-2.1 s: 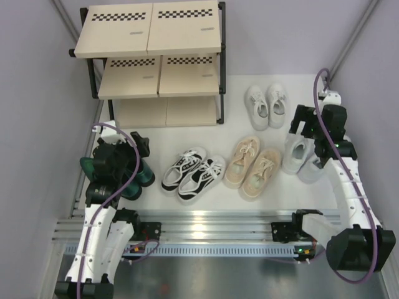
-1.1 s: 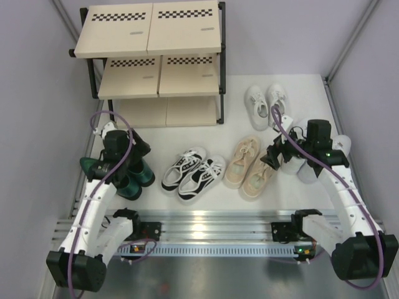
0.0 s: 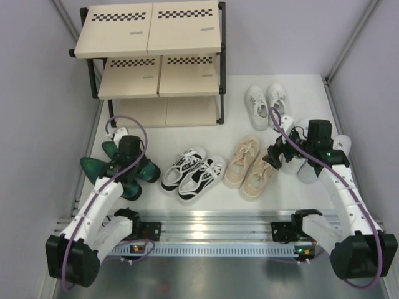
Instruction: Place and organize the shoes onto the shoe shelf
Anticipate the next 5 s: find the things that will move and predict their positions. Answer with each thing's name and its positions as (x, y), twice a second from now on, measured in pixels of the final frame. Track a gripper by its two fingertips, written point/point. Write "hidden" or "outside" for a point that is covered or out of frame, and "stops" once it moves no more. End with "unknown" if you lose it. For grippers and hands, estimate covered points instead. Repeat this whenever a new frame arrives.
green loafer: (131, 162) (143, 154) (151, 136) (153, 119) (153, 111) (152, 108) stops
green loafer: (111, 178) (111, 178) (111, 178) (111, 178) (111, 178) (111, 178) (111, 178) (111, 178) (111, 178) (115, 176) (122, 172)
robot's left gripper: (143, 158)/(143, 158) (149, 154)/(150, 154) (156, 142)/(157, 142) (156, 125)/(157, 125) (154, 119)/(155, 119) (156, 113)/(156, 113) (151, 105)/(159, 108) (140, 94)/(158, 98) (127, 165)/(140, 148) (122, 182)/(129, 170) (134, 167)/(134, 166)

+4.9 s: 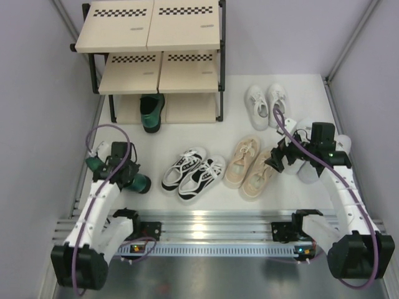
green loafer: (118, 174) (147, 155) (166, 148) (186, 150) (224, 157) (246, 152) (252, 149) (259, 140) (262, 135) (264, 131) (266, 129)
robot's left gripper: (132, 171)/(133, 171) (155, 159)/(156, 159) (169, 165)/(170, 166) (176, 159)/(176, 160) (221, 179)/(222, 180) (236, 172)/(236, 173) (243, 170)/(244, 172) (218, 146)/(231, 163) (217, 160)/(228, 165) (229, 155)/(236, 154) (228, 156)/(233, 152)
robot's right gripper: (265, 161)/(278, 144) (266, 163)/(277, 144) (263, 152)/(272, 134) (260, 139)/(270, 127) (263, 129)/(278, 128) (255, 128)/(268, 134) (257, 128)/(259, 129) (272, 121)/(273, 122) (276, 108)/(276, 110) (279, 109)/(279, 111) (280, 106)/(279, 107)

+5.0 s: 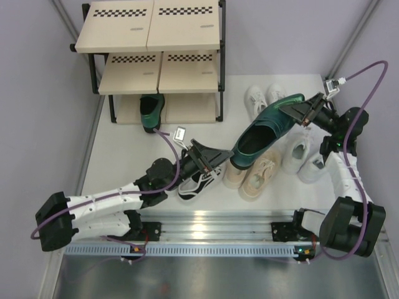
green loafer: (266, 130) (266, 128) (263, 129) (263, 128) (262, 129) (256, 132) (238, 137) (219, 140) (190, 145) (175, 142) (175, 133)
robot's left gripper: (228, 156)/(233, 152) (232, 153)/(233, 147) (234, 150)/(234, 142) (241, 149)/(242, 141) (243, 152)/(245, 148) (232, 154)/(235, 150) (214, 156)/(215, 153) (200, 162)/(201, 158) (171, 164)/(175, 159) (159, 160)/(165, 154) (156, 152)/(162, 145)
robot's right gripper: (280, 106)/(280, 107) (279, 104)/(279, 105) (277, 106)/(277, 107) (274, 107)/(275, 109) (273, 106)/(275, 107) (263, 115)/(270, 116) (262, 120)/(271, 118) (264, 120)/(273, 118) (273, 116)/(282, 115) stops

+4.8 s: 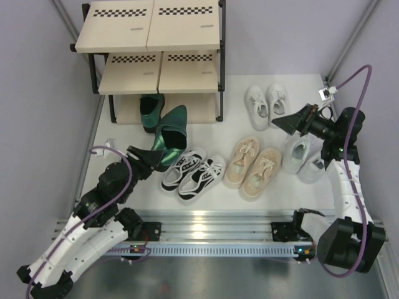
green loafer: (170, 138) (182, 126) (185, 120) (182, 115) (152, 106) (123, 111) (110, 120) (111, 134) (119, 139) (123, 135) (123, 127)
robot's left gripper: (155, 157)/(161, 150) (164, 142)/(171, 136) (167, 135)/(169, 126) (161, 135)/(159, 128) (142, 132)/(137, 126) (124, 140)/(117, 136) (110, 142)/(103, 139) (114, 153)/(106, 148) (128, 158)/(122, 150) (131, 153)/(126, 145) (132, 147)/(129, 139)
robot's right gripper: (273, 119)/(282, 118) (273, 120)/(281, 118) (276, 120)/(283, 118) (277, 121)/(285, 119) (277, 121)/(284, 120) (277, 122)/(284, 121) (280, 121)/(286, 120) (282, 120)/(289, 120) stops

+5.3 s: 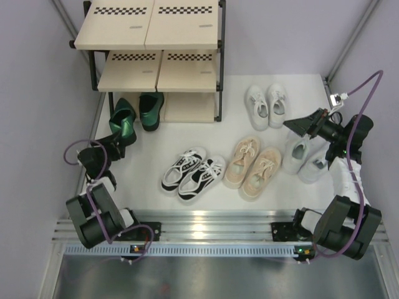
green loafer: (123, 122) (128, 115) (129, 113) (129, 111) (129, 109) (129, 105) stops
robot's left gripper: (124, 140)/(120, 131) (125, 134)/(122, 125) (124, 133)/(121, 120) (123, 133)/(120, 117) (120, 133)/(119, 119) (120, 126)/(118, 114) (121, 125)/(119, 115) (121, 122)/(121, 112) (117, 126)/(120, 114) (120, 131)/(120, 131) (134, 134)/(134, 134)

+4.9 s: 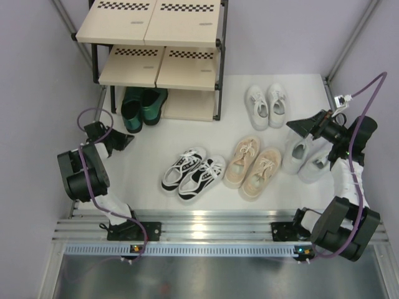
green loafer: (132, 105) (132, 104) (133, 103) (133, 101) (134, 100) (134, 97) (133, 94) stops
robot's left gripper: (133, 137)/(133, 137) (133, 129)/(133, 128) (133, 127)/(133, 126) (133, 123)/(133, 123) (133, 122)/(134, 120) (132, 120)/(133, 116) (124, 94)/(125, 90) (127, 105)/(130, 101) (154, 114)/(158, 113) (154, 113)/(158, 113) (149, 111)/(154, 110)

